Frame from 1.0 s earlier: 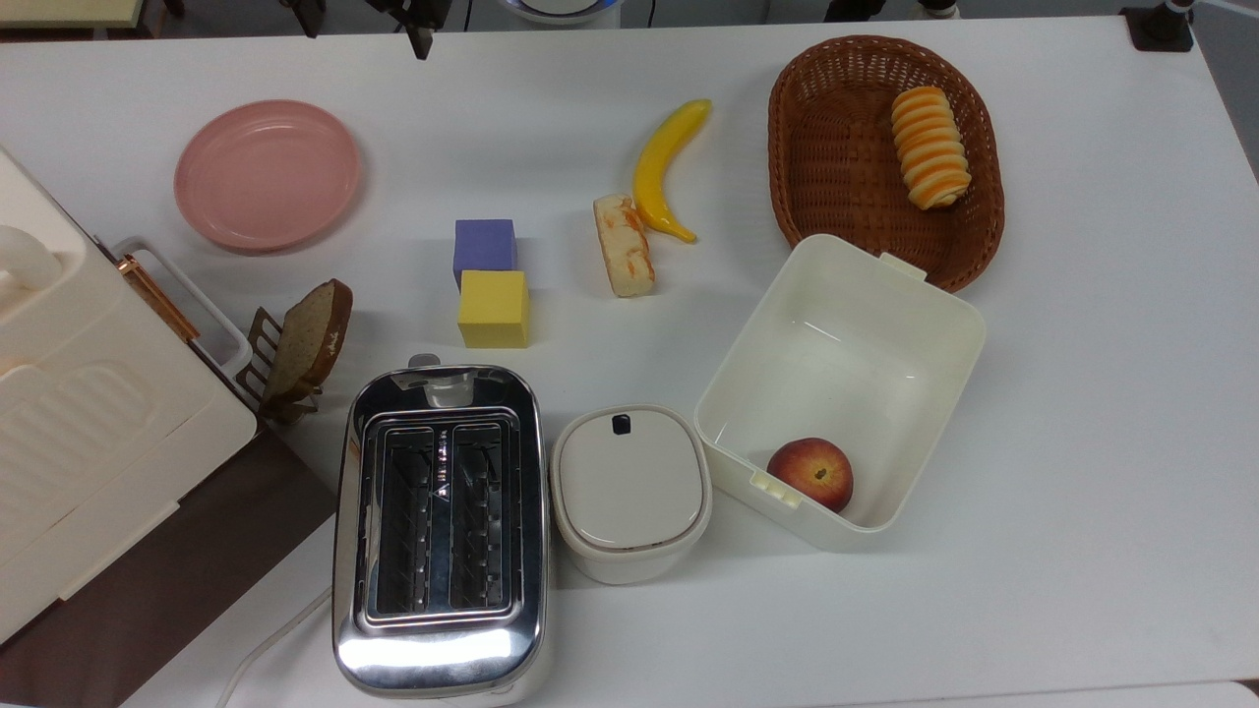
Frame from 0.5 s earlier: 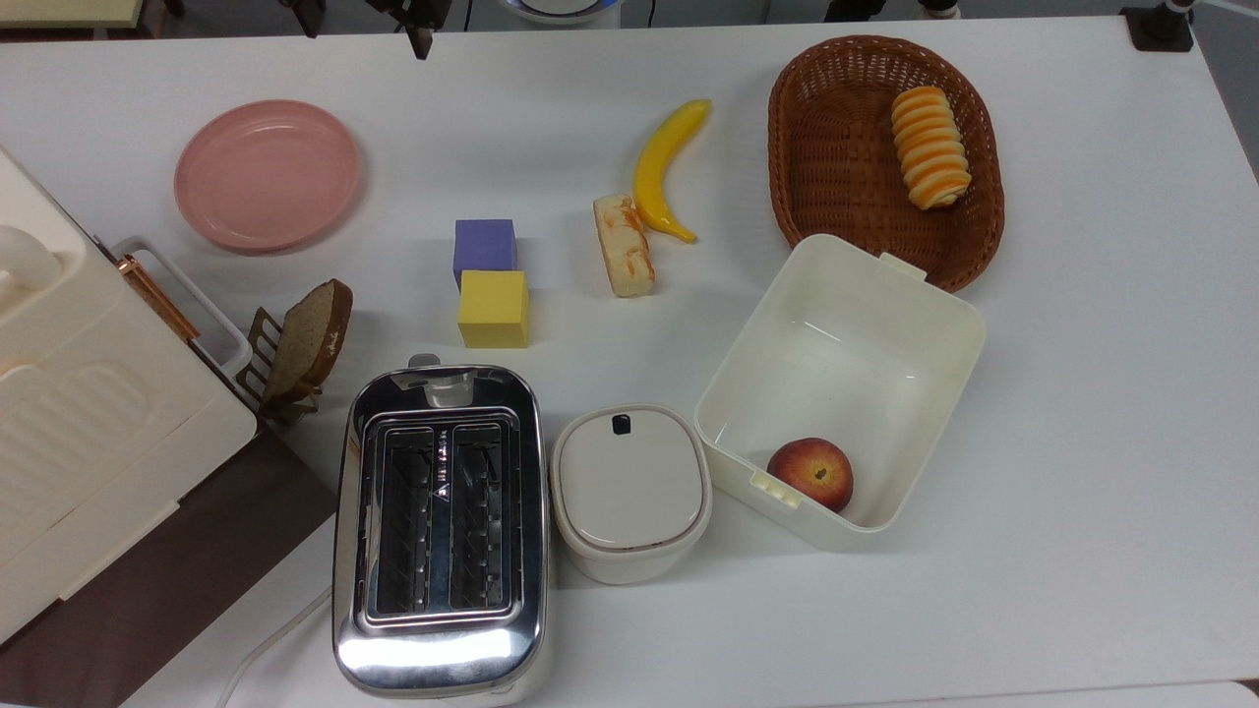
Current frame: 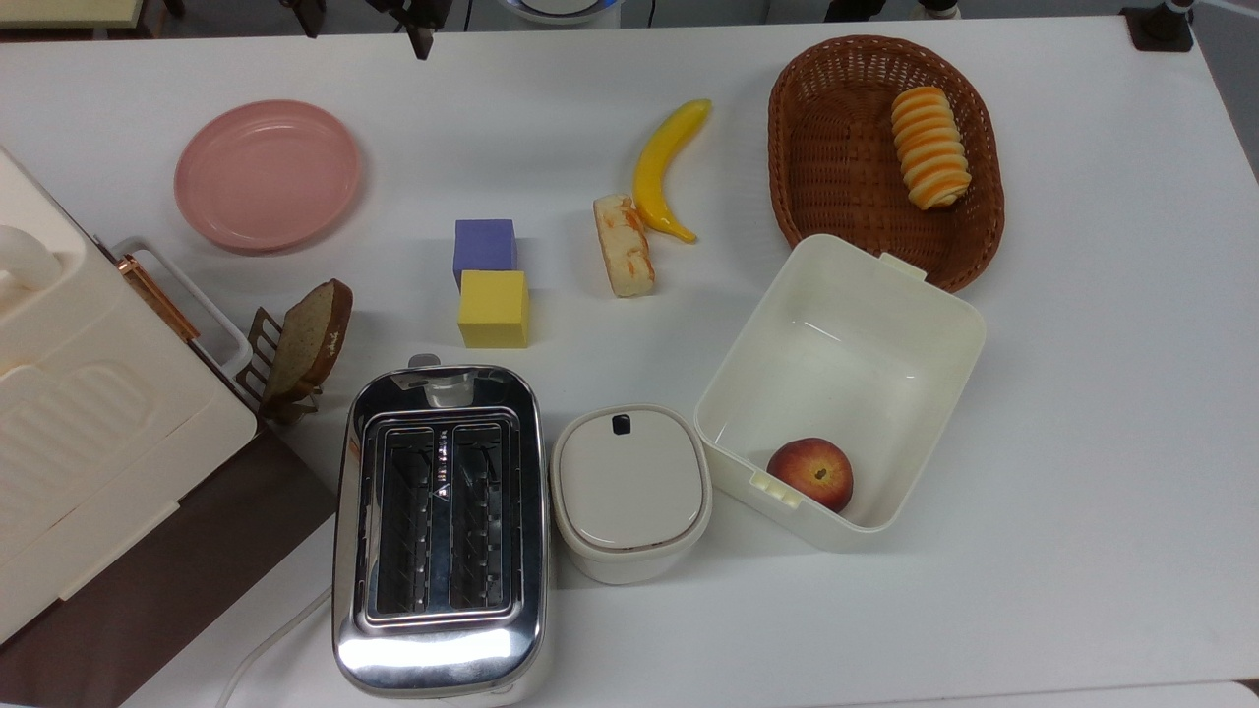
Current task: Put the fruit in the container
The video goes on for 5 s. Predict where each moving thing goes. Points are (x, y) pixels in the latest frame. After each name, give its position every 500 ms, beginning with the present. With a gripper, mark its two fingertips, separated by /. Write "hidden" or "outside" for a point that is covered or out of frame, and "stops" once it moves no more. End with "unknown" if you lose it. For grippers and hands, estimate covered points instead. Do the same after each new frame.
gripper: (319, 31)/(420, 52) (320, 33)/(420, 54) (325, 33)/(426, 53) (335, 38)/(436, 56) (343, 43)/(444, 61) (345, 46)/(446, 64) (405, 70)/(503, 82) (509, 84)/(602, 87) (611, 113)/(692, 117) (624, 149)/(690, 159) (642, 186)/(658, 189)

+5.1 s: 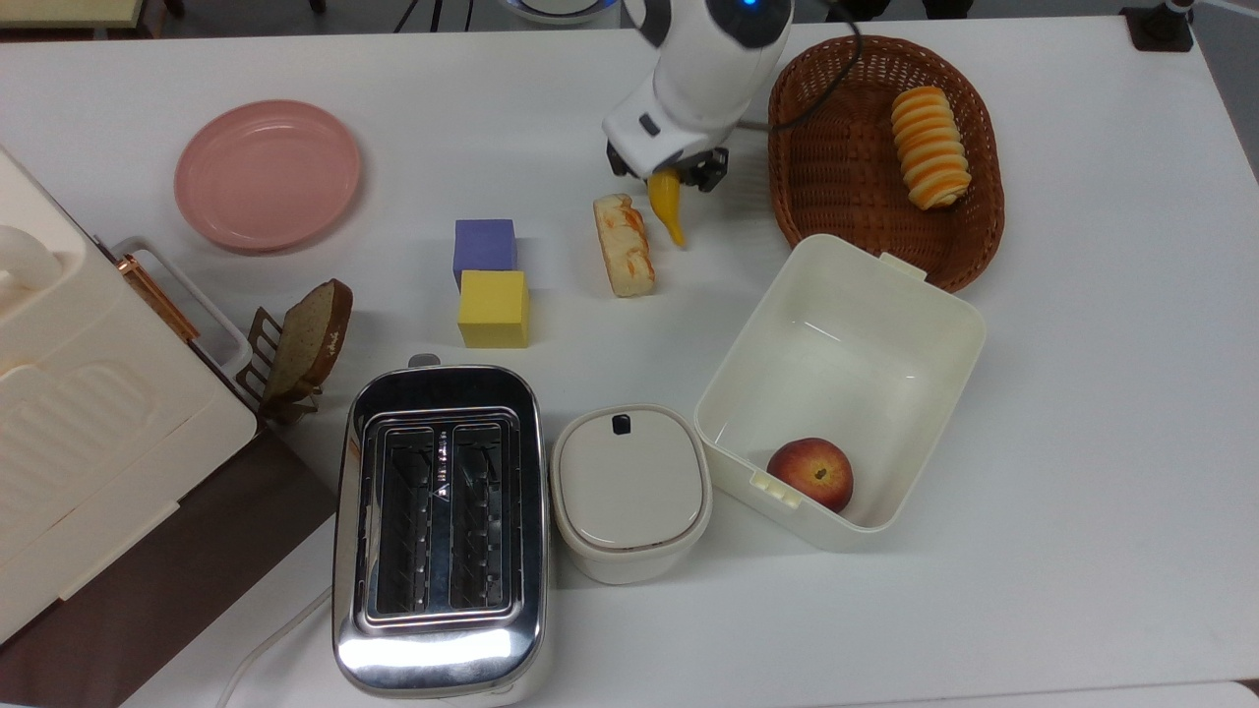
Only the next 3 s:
yellow banana: (675, 175) (710, 127) (752, 234) (775, 345) (803, 394) stops
gripper: (651, 183)/(654, 183) (689, 129)/(689, 129) (731, 246)/(737, 248) (681, 281)/(754, 331) (682, 269)/(766, 324) (615, 140)/(713, 177) (434, 52)/(541, 71)

